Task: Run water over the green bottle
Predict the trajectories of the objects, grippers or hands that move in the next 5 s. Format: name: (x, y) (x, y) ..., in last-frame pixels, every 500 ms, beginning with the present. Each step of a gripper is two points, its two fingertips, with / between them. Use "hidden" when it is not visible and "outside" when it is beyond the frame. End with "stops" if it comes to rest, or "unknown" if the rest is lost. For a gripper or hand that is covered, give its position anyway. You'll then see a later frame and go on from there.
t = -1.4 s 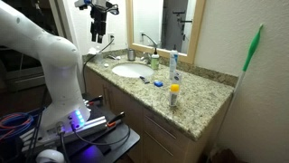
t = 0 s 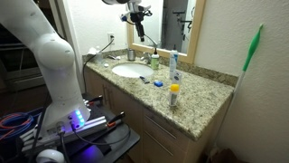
gripper: (143, 41)/(140, 36) (146, 42)/(143, 37) (155, 41)/(150, 37) (157, 45)/(152, 42) (157, 49)/(153, 45) (157, 47)/(153, 42) (158, 49)/(154, 45) (158, 52)/(156, 49) (158, 52)/(156, 50) (159, 52)/(155, 48) (158, 53)/(154, 48)

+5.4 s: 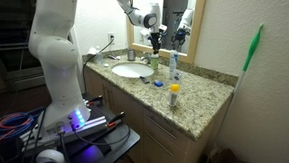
green pump bottle: (155, 61) (155, 60) (151, 56) (145, 58) (142, 68) (138, 74) stops
gripper: (157, 53)/(154, 50) (156, 52)/(155, 51) (153, 48)/(152, 47) (147, 48)/(146, 47) (144, 57)/(144, 56) (145, 61)/(144, 60) (153, 52)/(152, 47) (155, 40)/(151, 33) (148, 45)/(143, 38) (148, 47)/(142, 42) (146, 56)/(140, 51)

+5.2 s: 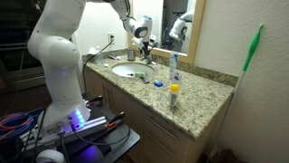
gripper: (145, 58)/(141, 54) (146, 55)/(144, 54) (147, 53)/(146, 51) (145, 39)/(144, 37) (143, 36)/(142, 30) (141, 36)/(139, 30) (134, 45)/(131, 40) (130, 49)/(128, 45) (127, 63)/(125, 61) (127, 66)/(125, 64) (128, 72)/(126, 68)

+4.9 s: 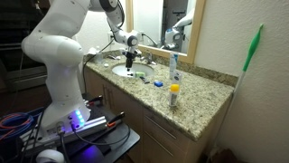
gripper: (128, 71)/(127, 68) (128, 72)/(126, 68) (128, 75)/(126, 71) (130, 77)/(128, 73) (129, 77)/(128, 75) (130, 77)/(129, 76) (131, 76)/(131, 76) (131, 75)/(131, 74) (124, 63)/(123, 60) (126, 50)/(125, 45) (128, 50)/(127, 45)

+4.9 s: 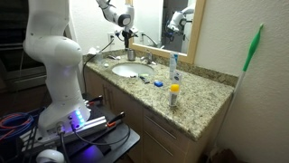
gripper: (126, 50)/(125, 45) (130, 46)/(130, 40) (130, 45)/(130, 39) (133, 43)/(131, 36) (137, 36)/(134, 32) (140, 42)/(135, 39) (145, 42)/(140, 40) (147, 45)/(141, 43) (149, 45)/(142, 43) (150, 51)/(143, 48) (150, 52)/(144, 50)

